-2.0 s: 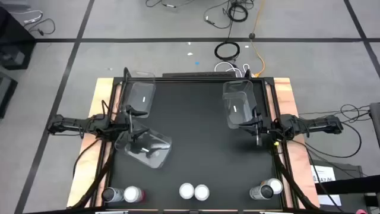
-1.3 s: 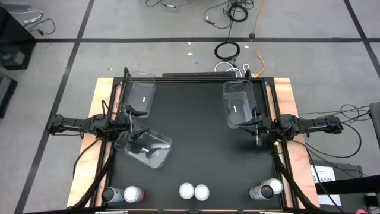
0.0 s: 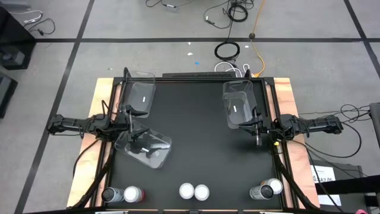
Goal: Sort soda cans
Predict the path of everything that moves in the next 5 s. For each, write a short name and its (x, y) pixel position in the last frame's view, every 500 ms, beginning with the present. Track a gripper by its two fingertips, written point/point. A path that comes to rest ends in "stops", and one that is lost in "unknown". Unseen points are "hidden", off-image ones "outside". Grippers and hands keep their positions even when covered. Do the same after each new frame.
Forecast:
robot's right gripper: (239, 127)/(238, 125) (239, 127)/(238, 125) (239, 126)/(238, 125) (239, 126)/(238, 125) (239, 126)/(238, 125) (239, 125)/(239, 124) (243, 119)/(243, 118) (238, 104)/(239, 104) (249, 101)/(249, 101) (253, 99)/(255, 99) (250, 98)/(255, 97)

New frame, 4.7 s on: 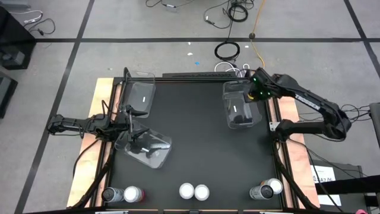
clear plastic container: (239, 104) (239, 104) (239, 104) (232, 114) (227, 123) (225, 130) stops
robot's right gripper: (253, 97)/(257, 97) (250, 98)/(254, 97) (252, 99)/(253, 99) (247, 106)/(247, 106) (238, 124)/(238, 124) (238, 125)/(239, 125) (240, 119)/(242, 118) (228, 115)/(230, 114) (228, 118)/(229, 116) (234, 122)/(235, 120) (234, 123)/(236, 122)

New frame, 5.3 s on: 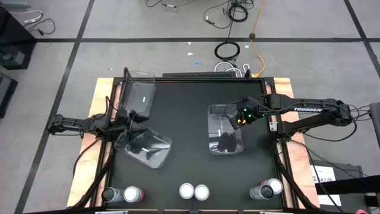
clear plastic container: (144, 144) (144, 144) (144, 144) (144, 144) (144, 144) (144, 144) (146, 146) (149, 147) (160, 143) (176, 135) (189, 128)
robot's left gripper: (150, 119)/(148, 130) (149, 118)/(148, 127) (148, 114)/(148, 121) (148, 112)/(148, 120) (156, 115)/(158, 129) (157, 126)/(155, 142) (156, 129)/(153, 141) (154, 135)/(154, 135) (160, 132)/(160, 132) (165, 126)/(165, 126) (178, 132)/(179, 132)

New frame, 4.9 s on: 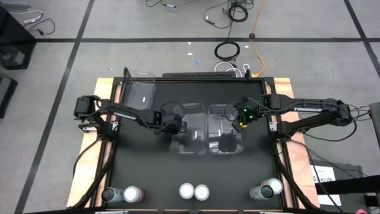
robot's left gripper: (179, 131)/(179, 131) (173, 130)/(173, 130) (171, 127)/(171, 127) (172, 129)/(172, 129) (175, 129)/(175, 129) (175, 129)/(175, 129) (178, 129)/(178, 129) (176, 130)/(178, 130) (176, 127)/(179, 127) (170, 113)/(173, 113) (148, 96)/(151, 96)

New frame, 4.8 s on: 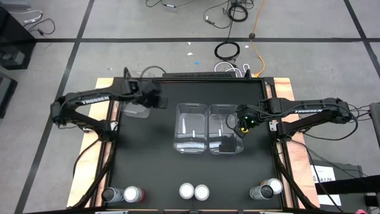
clear plastic container: (138, 95) (138, 95) (138, 95) (138, 95) (138, 95) (138, 95) (138, 95) (138, 95) (138, 95) (138, 95) (141, 105)
robot's left gripper: (156, 102)/(159, 103) (140, 93)/(143, 94) (130, 84)/(136, 87) (128, 82)/(135, 85) (129, 86)/(136, 87) (130, 82)/(137, 83) (131, 81)/(138, 82) (146, 86)/(153, 88) (149, 95)/(156, 97) (151, 96)/(151, 97) (154, 105)/(154, 105)

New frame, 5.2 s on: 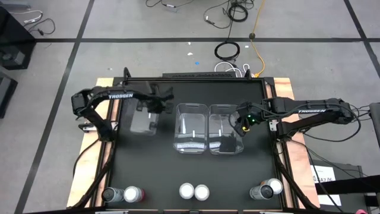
clear plastic container: (144, 112) (152, 133) (153, 129) (155, 126) stops
robot's left gripper: (158, 114)/(158, 114) (167, 130)/(167, 130) (168, 128)/(168, 128) (171, 125)/(171, 125) (172, 127)/(172, 127) (173, 127)/(175, 127) (172, 125)/(175, 125) (180, 121)/(183, 122) (181, 127)/(183, 129) (185, 138)/(185, 141) (181, 143)/(181, 147)

